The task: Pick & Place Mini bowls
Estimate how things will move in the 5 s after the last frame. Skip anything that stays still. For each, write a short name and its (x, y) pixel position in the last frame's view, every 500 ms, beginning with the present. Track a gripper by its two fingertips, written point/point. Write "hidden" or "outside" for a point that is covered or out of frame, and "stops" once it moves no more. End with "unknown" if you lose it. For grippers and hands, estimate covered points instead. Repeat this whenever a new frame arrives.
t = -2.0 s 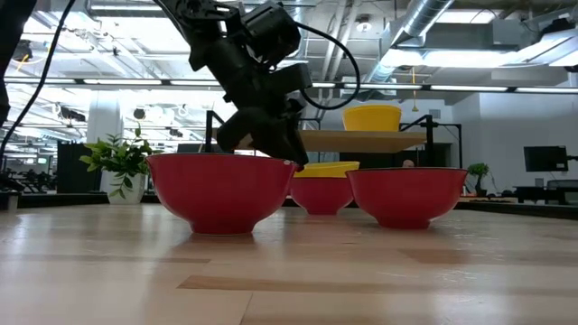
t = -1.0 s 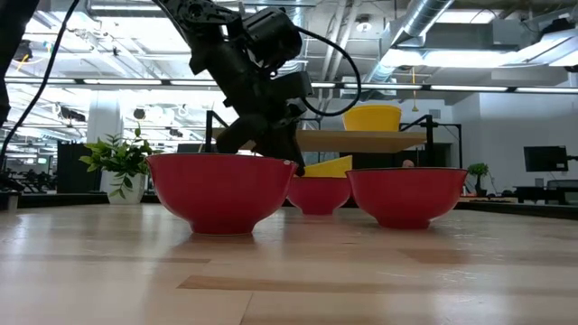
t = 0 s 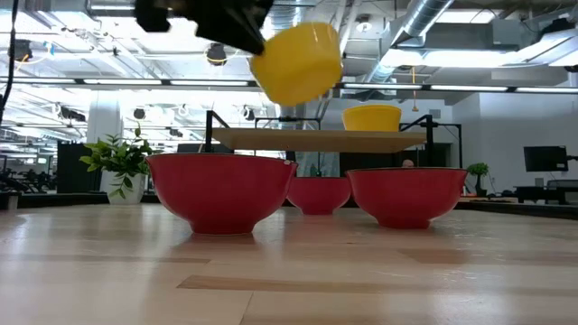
yellow bowl: (297, 63) (280, 59) (270, 58) (269, 60) (269, 62) (271, 68) (272, 66) (276, 69) (280, 52) (316, 57) (361, 69)
robot's left gripper: (262, 50)/(261, 50) (228, 36)/(227, 36) (220, 46)/(220, 46) (220, 48)/(219, 49) (221, 50)/(220, 50) (226, 56)/(225, 56) (227, 55)/(226, 56) (232, 58)/(231, 58) (247, 49)/(237, 52) (241, 12)/(229, 14) (235, 12)/(231, 9)
robot's right gripper: outside (362, 3)/(362, 3) (329, 13)/(329, 13) (310, 21)/(310, 21) (308, 28)/(311, 31) (292, 49)/(302, 64) (302, 63)/(311, 73) (308, 71)/(309, 72) (309, 64)/(309, 64) (327, 29)/(327, 29) (381, 44)/(381, 44)

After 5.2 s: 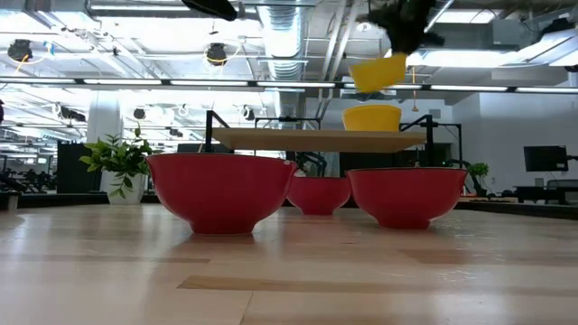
yellow bowl: (378, 73) (373, 98) (370, 110) (369, 115) stops
red bowl: (221, 193) (221, 193) (221, 193) (221, 193) (221, 193) (221, 193) (221, 193) (221, 193) (215, 193) (204, 194) (233, 101)
robot's left gripper: (236, 18)/(235, 15) (237, 19)/(237, 15) (237, 19)/(237, 15) (228, 25)/(224, 20) (210, 69)/(203, 59) (232, 97)/(227, 83) (199, 166)/(192, 159) (205, 174)/(203, 166) (203, 183)/(203, 178) (204, 176)/(204, 175) (224, 112)/(224, 111)
robot's right gripper: (393, 70)/(393, 70) (382, 104)/(382, 104) (381, 106)/(384, 108) (389, 71)/(395, 76) (400, 8)/(404, 16) outside outside outside outside outside outside

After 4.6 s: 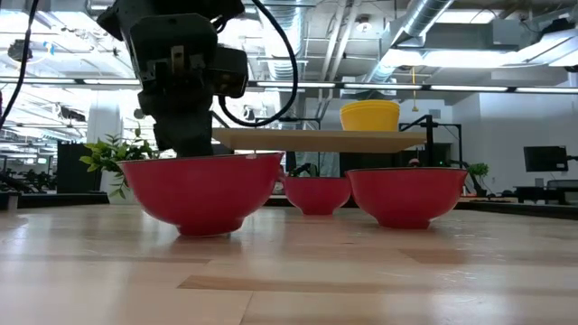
red bowl: (202, 194) (241, 78) (246, 58) (262, 95) (264, 120) stops
robot's left gripper: (203, 173)/(203, 173) (229, 95)/(229, 95) (231, 57)/(231, 56) (248, 96)/(249, 95) (247, 115)/(248, 115) (246, 116)/(247, 115) (243, 118)/(249, 114) (241, 119)/(251, 112) (239, 110)/(251, 102) (237, 71)/(247, 59) (218, 20)/outside
robot's right gripper: outside outside outside (392, 13)/(395, 17) (385, 18)/(388, 22) (385, 18)/(388, 22) (385, 17)/(387, 21) (385, 16)/(387, 21) (385, 15)/(387, 20) (385, 11)/(386, 16) outside

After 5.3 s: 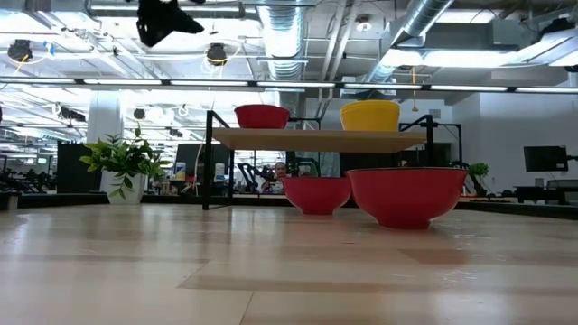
red bowl: (406, 197) (406, 197) (406, 197) (406, 197) (406, 197) (407, 197) (407, 192) (394, 159) (372, 120) (357, 111) (342, 102)
robot's left gripper: (204, 30)/(202, 2) (191, 64)/(182, 37) (205, 60)/(200, 33) (222, 59)/(223, 36) (224, 56)/(224, 33) (224, 56)/(223, 33) (224, 55)/(223, 32) (226, 48)/(217, 28) (238, 8)/outside (252, 33)/(224, 37) (276, 40)/(253, 49)
robot's right gripper: outside (457, 49)/(455, 51) (448, 65)/(451, 70) (437, 138)/(442, 143) (426, 172)/(440, 181) (428, 185)/(437, 190) (428, 183)/(428, 184) (410, 156)/(410, 157) (382, 116)/(382, 116) (367, 105)/(367, 105) (360, 107)/(360, 107)

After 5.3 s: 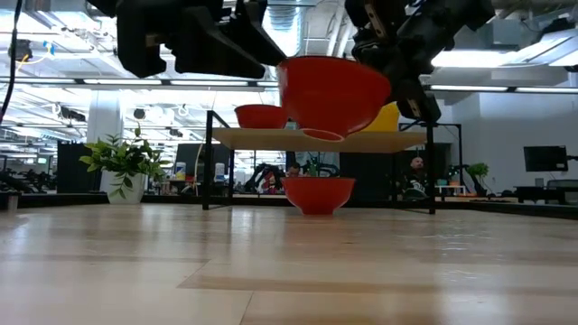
red bowl: (332, 97) (323, 100) (320, 100) (321, 97) (319, 97) (317, 95) (315, 93) (313, 92) (311, 90) (308, 92) (299, 110)
robot's left gripper: (283, 59)/(261, 69) (287, 79)/(265, 88) (277, 76)/(270, 79) (274, 76)/(272, 76) (274, 78)/(268, 80) (266, 91)/(259, 94) (263, 92)/(259, 94) (262, 92)/(261, 93) (261, 95)/(260, 95) (258, 96)/(258, 96) (244, 111)/(244, 111)
robot's right gripper: (354, 112)/(354, 112) (341, 114)/(341, 114) (340, 112)/(340, 112) (337, 109)/(337, 109) (337, 107)/(337, 107) (337, 104)/(337, 104) (331, 97)/(331, 97) (328, 91)/(328, 91) (328, 89)/(330, 95) stops

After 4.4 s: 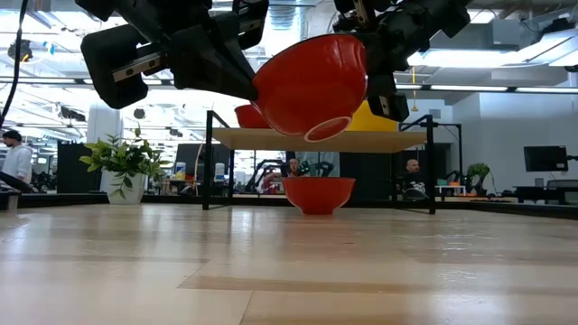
red bowl: (310, 88) (301, 106) (293, 116) (282, 71) (273, 45) (267, 67) (262, 99) (261, 106) (261, 111) stops
robot's left gripper: (259, 96)/(258, 96) (243, 110)/(242, 110) (249, 111)/(248, 111) (258, 48)/(258, 48) (267, 19)/(267, 19) (261, 70)/(261, 71) (252, 92)/(251, 93) (251, 90)/(251, 91) (250, 89)/(249, 92) (241, 28)/(240, 28) (204, 31)/(201, 28)
robot's right gripper: (327, 90)/(330, 97) (325, 90)/(328, 97) (328, 78)/(330, 85) (381, 5)/(381, 10) outside (408, 23)/(409, 24) (396, 38)/(397, 38) (393, 40)/(394, 41) (393, 40)/(394, 41) (386, 59)/(386, 59) (353, 112)/(353, 112)

